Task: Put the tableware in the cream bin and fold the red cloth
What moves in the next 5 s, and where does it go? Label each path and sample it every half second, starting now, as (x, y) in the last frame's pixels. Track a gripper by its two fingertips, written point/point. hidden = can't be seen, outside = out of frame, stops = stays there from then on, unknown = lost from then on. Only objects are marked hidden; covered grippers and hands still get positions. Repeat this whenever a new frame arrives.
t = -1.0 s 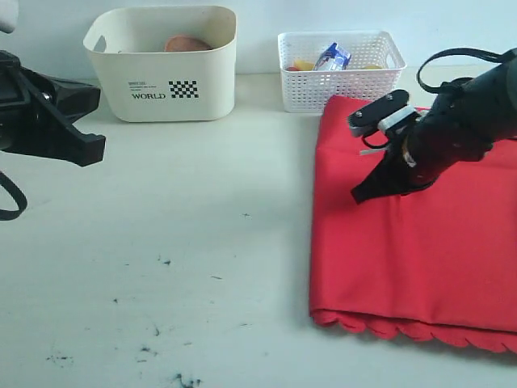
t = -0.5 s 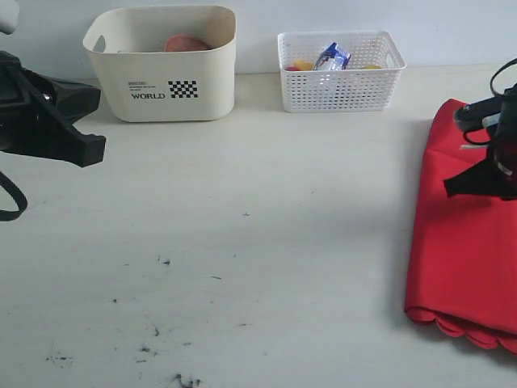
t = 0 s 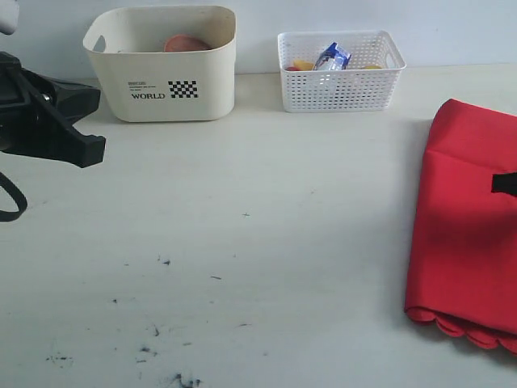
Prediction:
red scalloped cloth: (468, 227) (462, 177) (458, 146) (459, 139) (460, 130) stops
robot's left gripper: (115, 100)/(116, 100) (115, 103)/(116, 104) (114, 104)/(115, 104) (113, 111)/(114, 111) (112, 111)/(113, 112) (101, 101)/(102, 101) (37, 153)/(38, 154) (17, 159)/(18, 160) outside outside outside
robot's right gripper: outside (504, 148)/(505, 148) outside (515, 164)/(515, 164) (510, 143)/(511, 143) outside (501, 26)/(501, 26) (496, 15)/(496, 15) stops

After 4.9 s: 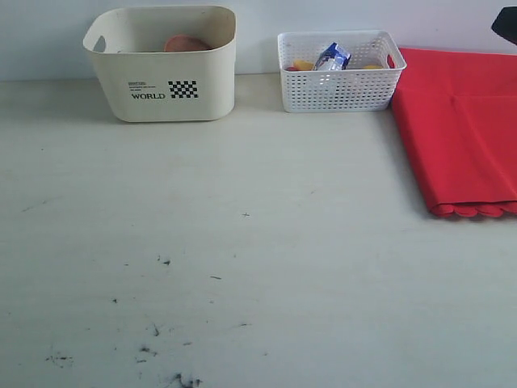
robot's right gripper: (497, 15)/(497, 16) (491, 36)/(492, 36) (515, 108)/(515, 108) outside outside outside outside outside stops

